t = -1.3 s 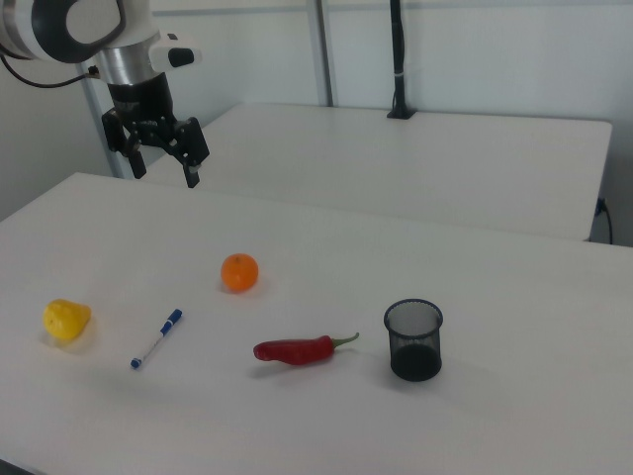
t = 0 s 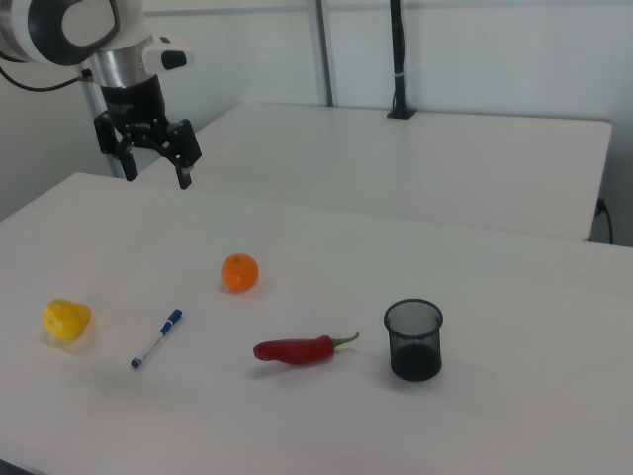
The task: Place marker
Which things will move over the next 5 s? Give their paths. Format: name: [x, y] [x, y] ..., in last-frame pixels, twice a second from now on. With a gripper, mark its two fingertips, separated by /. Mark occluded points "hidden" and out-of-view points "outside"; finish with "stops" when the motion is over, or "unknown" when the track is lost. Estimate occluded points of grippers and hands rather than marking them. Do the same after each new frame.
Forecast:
blue and white marker: [157, 339] [157, 339] [157, 339] [157, 339] [157, 339] [157, 339] [157, 339] [160, 340] [171, 309] [184, 264] [198, 219]
gripper: [186, 186]/[137, 179] [186, 214]/[140, 208] [182, 250]/[139, 244] [190, 289]/[150, 284] [186, 311]/[153, 307] [185, 324]/[156, 322] [181, 330]/[161, 329] [173, 331]/[167, 330] [177, 302]/[170, 301] [167, 228]/[160, 227] [199, 196]/[191, 195]

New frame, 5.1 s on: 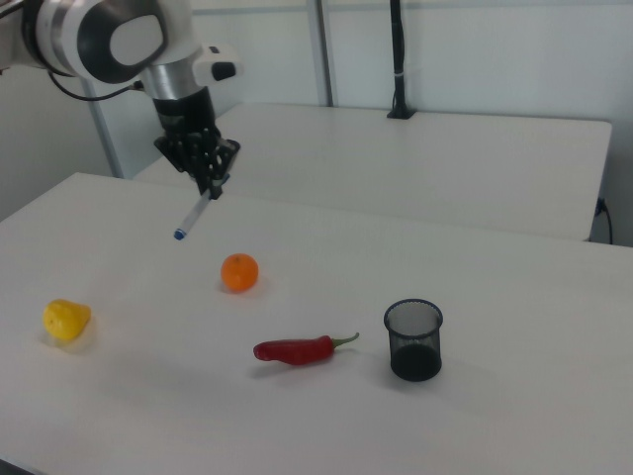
blue and white marker: [202, 206] [280, 209] [358, 212] [391, 238] [424, 264] [423, 283] [422, 300] [421, 316] [420, 330] stops
gripper: [218, 196]/[209, 194] [299, 178]/[291, 176] [372, 191]/[364, 189] [422, 225]/[414, 222] [441, 249]/[434, 246] [436, 271]/[429, 268] [440, 278]/[418, 269] [426, 262]/[383, 242] [345, 204]/[298, 178] [223, 160]/[185, 130] [165, 161]/[130, 141]

